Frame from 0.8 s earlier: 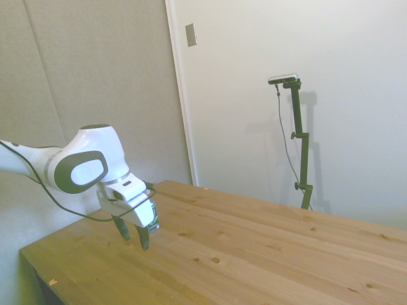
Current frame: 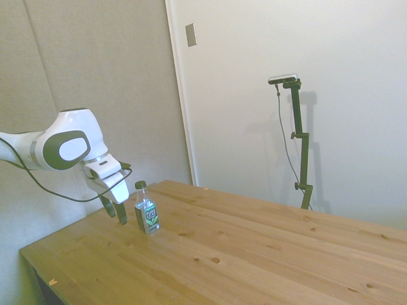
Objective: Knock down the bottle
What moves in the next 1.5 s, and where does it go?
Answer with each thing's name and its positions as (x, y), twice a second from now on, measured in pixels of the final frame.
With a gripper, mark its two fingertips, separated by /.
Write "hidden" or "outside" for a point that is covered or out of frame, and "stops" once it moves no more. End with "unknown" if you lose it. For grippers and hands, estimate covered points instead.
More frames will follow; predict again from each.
clear tea bottle with green label: (146, 210) (146, 210) (146, 210) (155, 205)
gripper: (125, 222)/(113, 215) (131, 205)/(126, 202) (136, 193)/(135, 193) (154, 187)/(154, 187)

